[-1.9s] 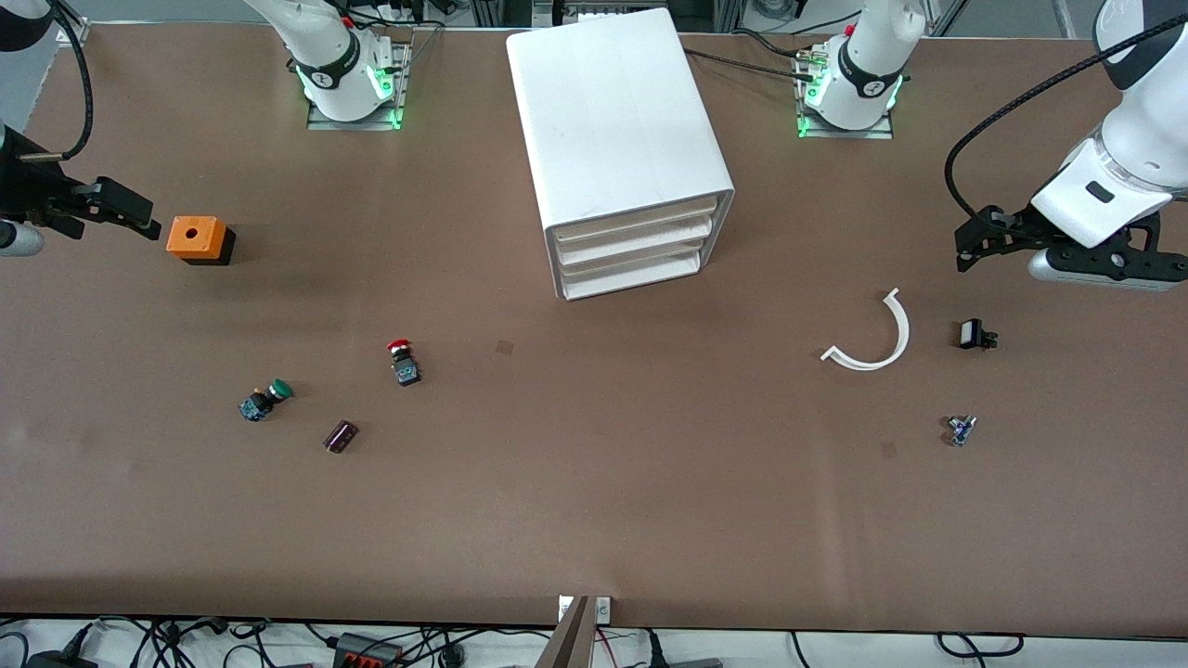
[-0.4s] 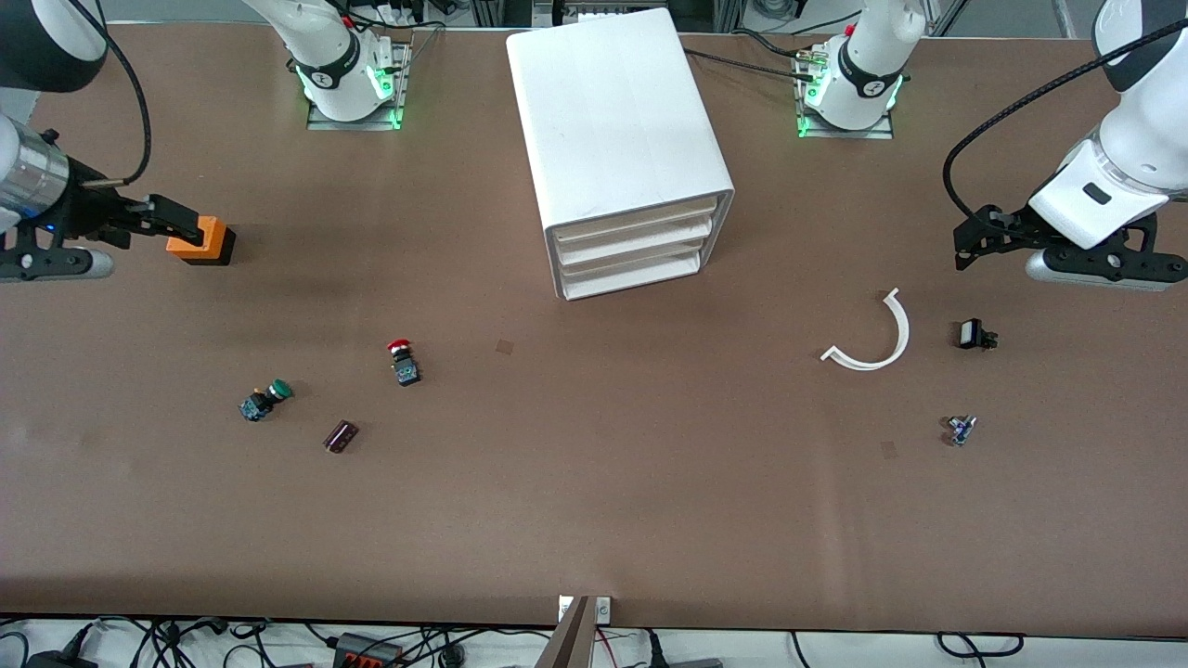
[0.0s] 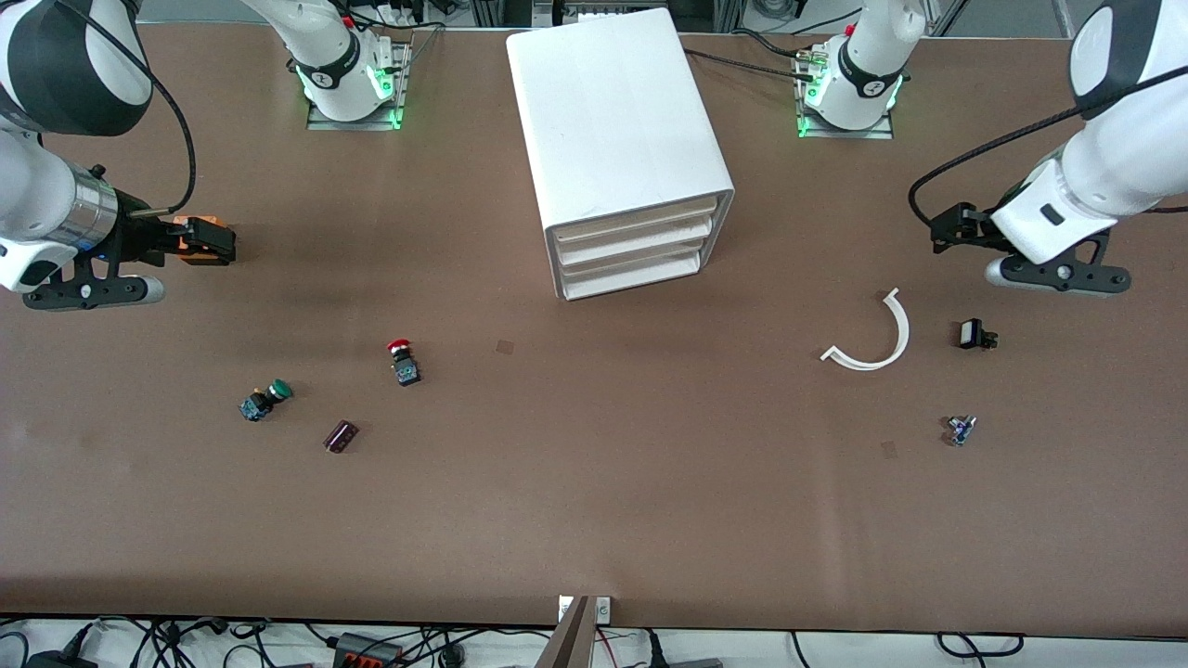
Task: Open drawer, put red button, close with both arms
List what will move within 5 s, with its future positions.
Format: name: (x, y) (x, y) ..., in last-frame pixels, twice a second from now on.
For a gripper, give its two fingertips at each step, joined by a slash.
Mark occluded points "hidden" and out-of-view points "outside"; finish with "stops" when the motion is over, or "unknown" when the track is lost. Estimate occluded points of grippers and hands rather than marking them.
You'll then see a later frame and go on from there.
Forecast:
white cabinet drawer: (622, 167) (622, 167) (622, 167) (622, 167) (622, 167) (623, 172) (630, 210) (637, 247) (641, 268) stops
robot's left gripper: (936, 247)/(1005, 255) (850, 224)/(909, 240) (753, 265)/(799, 283) (703, 261)/(723, 293) (683, 244)/(689, 272) (663, 232)/(665, 249) (657, 236)/(657, 239) (671, 290)/(671, 294) (685, 327)/(689, 340) (728, 346)/(742, 375) (812, 341)/(844, 372)
robot's right gripper: (164, 260)/(229, 254) (194, 282)/(257, 271) (255, 332)/(312, 318) (316, 364)/(364, 344) (364, 380)/(408, 356) (384, 378)/(426, 354) (394, 370)/(416, 357) (393, 391)/(413, 379) (424, 392)/(447, 378) (495, 357)/(519, 345) (579, 319)/(600, 306)

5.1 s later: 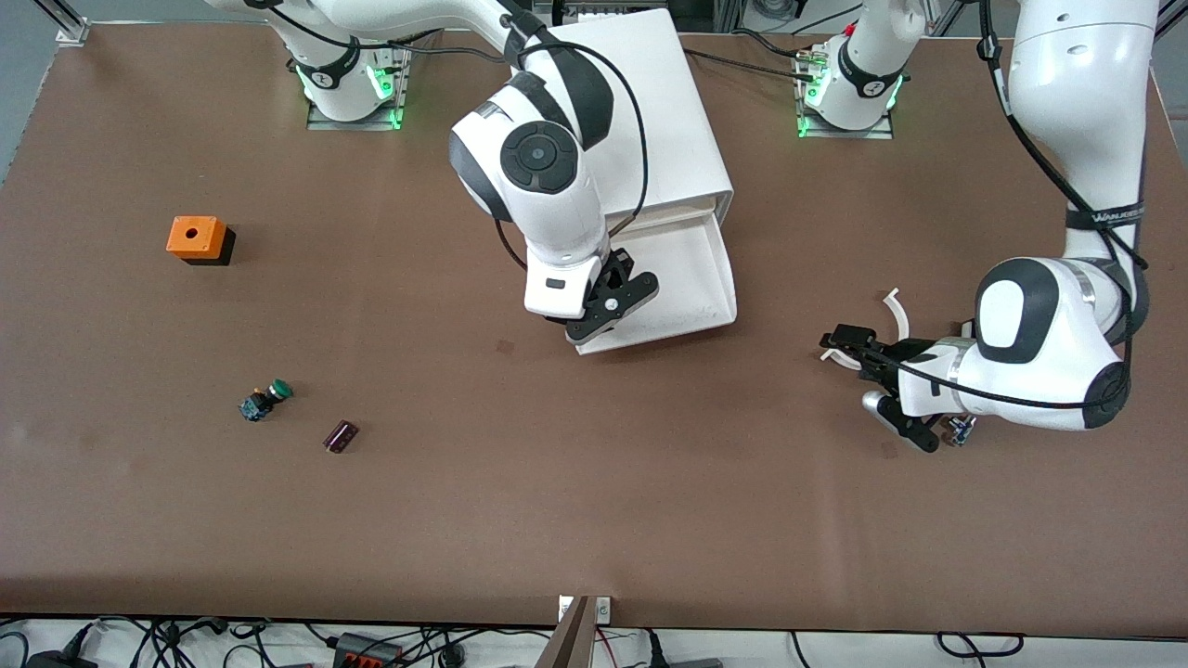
red push button: hidden hidden hidden hidden (642, 301) (642, 301) (642, 301) (642, 299) (631, 264) hidden hidden
white cabinet drawer: (642, 273) (642, 273) (642, 273) (642, 273) (642, 273) (642, 273) (642, 273) (642, 270) (634, 234) (624, 193) (619, 171)
robot's left gripper: (821, 341)/(855, 371) (862, 335)/(917, 344) (903, 362)/(963, 365) (896, 374)/(955, 377) (846, 379)/(904, 378) (738, 385)/(792, 380) (666, 390)/(717, 381) (631, 360)/(681, 351) (620, 313)/(672, 305) (607, 285)/(657, 279) (598, 270)/(648, 263)
robot's right gripper: (582, 319)/(604, 305) (621, 306)/(640, 292) (630, 310)/(649, 295) (621, 316)/(668, 286) (494, 350)/(555, 332) (329, 360)/(400, 360) (232, 377)/(303, 373) (188, 370)/(254, 369) (106, 332)/(175, 334) (42, 297)/(114, 299) (61, 289)/(134, 289)

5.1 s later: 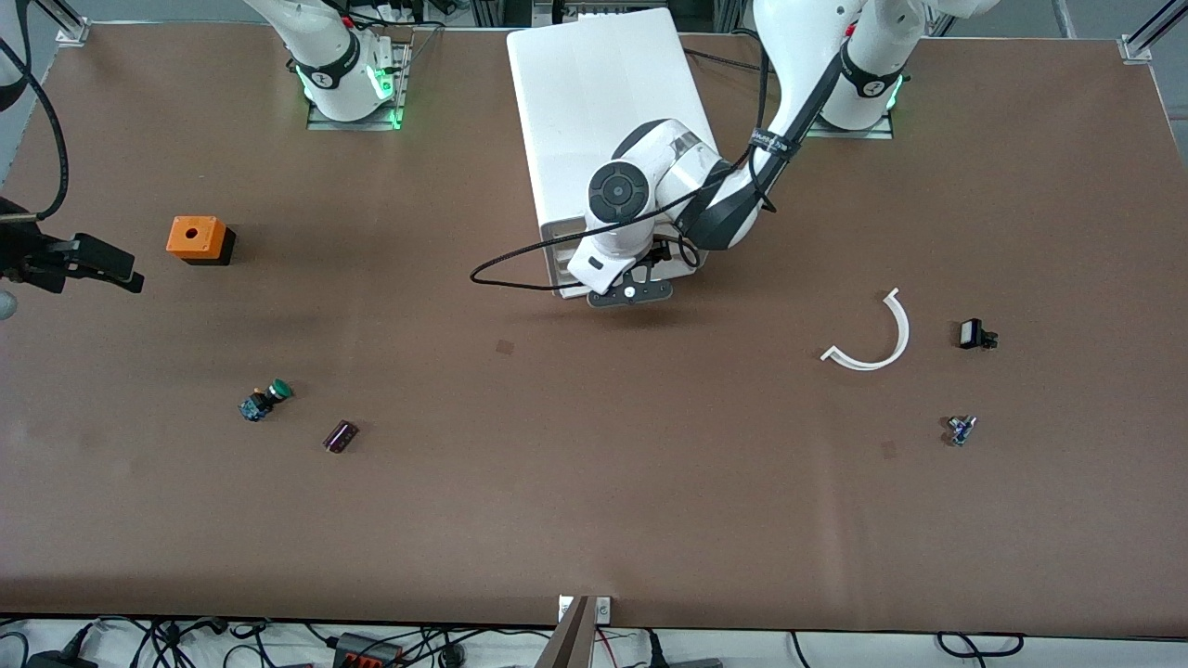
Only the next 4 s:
robot's left gripper: (597, 269)/(647, 262) (604, 266)/(654, 258) (686, 293)/(744, 289) (851, 324)/(922, 331) (950, 295)/(1029, 301) (1004, 251)/(1084, 252) (970, 262)/(1043, 264) (964, 252)/(1037, 255) (965, 252)/(1038, 255)
robot's right gripper: (64, 286)/(137, 286) (71, 259)/(144, 260) (79, 242)/(150, 244) stops

